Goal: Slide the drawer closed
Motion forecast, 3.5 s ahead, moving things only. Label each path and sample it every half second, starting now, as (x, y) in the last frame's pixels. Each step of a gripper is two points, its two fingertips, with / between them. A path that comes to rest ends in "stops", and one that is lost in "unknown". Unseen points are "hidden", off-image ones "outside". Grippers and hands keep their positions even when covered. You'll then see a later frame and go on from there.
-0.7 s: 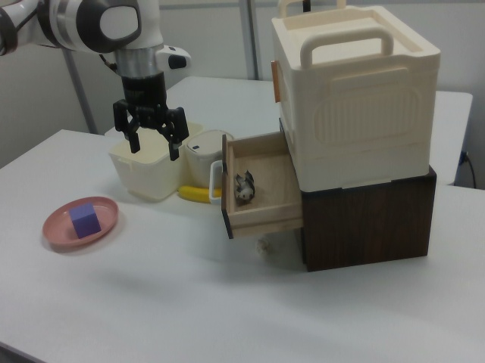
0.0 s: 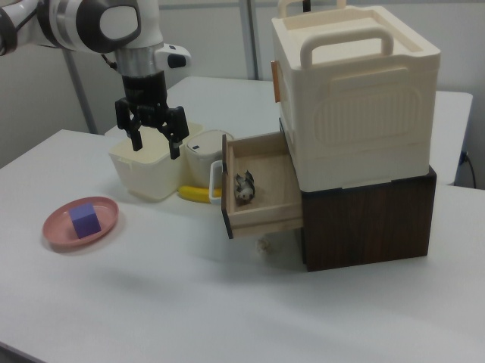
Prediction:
wooden drawer with white handle: (264, 182) (264, 182) (264, 182) (270, 182) (278, 181) (290, 179) (311, 177) (328, 175)
gray toy animal: (245, 188) (245, 188) (245, 188) (251, 187) (259, 186) (264, 186) hidden hidden
black robot gripper: (138, 150)/(175, 157) (146, 152)/(173, 160) (154, 155)/(170, 163) (176, 161)/(187, 169) (201, 169)/(209, 176) (221, 173)/(227, 180) (230, 171)/(235, 179) (237, 169)/(242, 178)

